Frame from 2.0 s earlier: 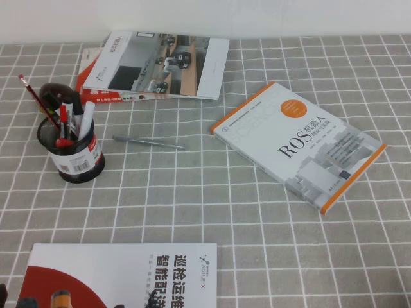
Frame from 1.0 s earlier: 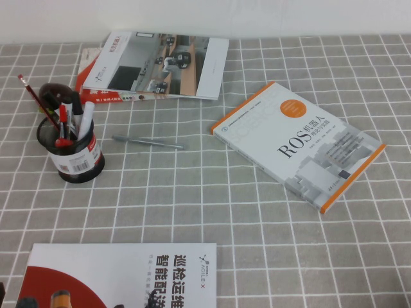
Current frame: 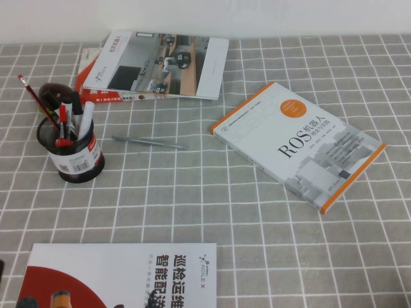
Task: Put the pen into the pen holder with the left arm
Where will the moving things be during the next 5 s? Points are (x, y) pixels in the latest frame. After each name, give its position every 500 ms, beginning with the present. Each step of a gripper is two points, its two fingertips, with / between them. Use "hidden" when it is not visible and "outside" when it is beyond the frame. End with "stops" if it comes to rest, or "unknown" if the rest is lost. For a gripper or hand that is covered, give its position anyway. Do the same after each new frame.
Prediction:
robot's left gripper: outside (39, 207)/(39, 207) (87, 104)/(87, 104) (160, 78)/(160, 78) (172, 109)/(172, 109) (181, 122)/(181, 122) (182, 118)/(187, 124) (183, 127)/(185, 136) (174, 134)/(178, 154) (170, 130)/(173, 151) (170, 139)/(173, 152)

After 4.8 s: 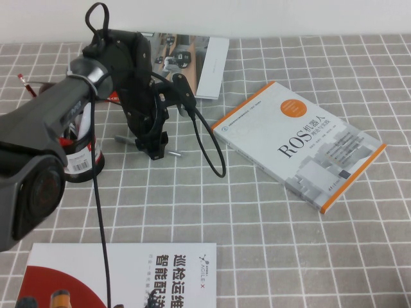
silver pen: (148, 146) (157, 125) (165, 104) (173, 83) (212, 29) hidden hidden hidden hidden hidden hidden
robot's left gripper: (171, 139)/(173, 152) (169, 144)/(170, 147) (169, 139)/(170, 141) (198, 69)/(200, 71) outside outside outside outside outside (45, 60)/(50, 61) outside/(1, 74)

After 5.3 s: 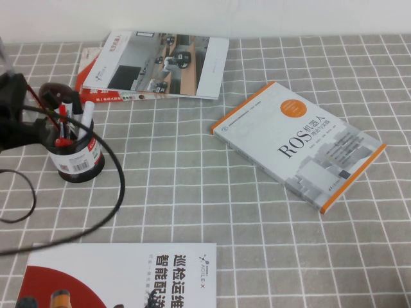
silver pen: (14, 77) hidden (18, 87) (31, 94) (45, 111) (61, 128) stops
robot's left gripper: (24, 73)/(28, 73) (20, 79)/(24, 79) (33, 77)/(36, 77) (47, 91)/(50, 91) (45, 93)/(53, 93) (16, 75)/(42, 75) outside outside outside outside outside

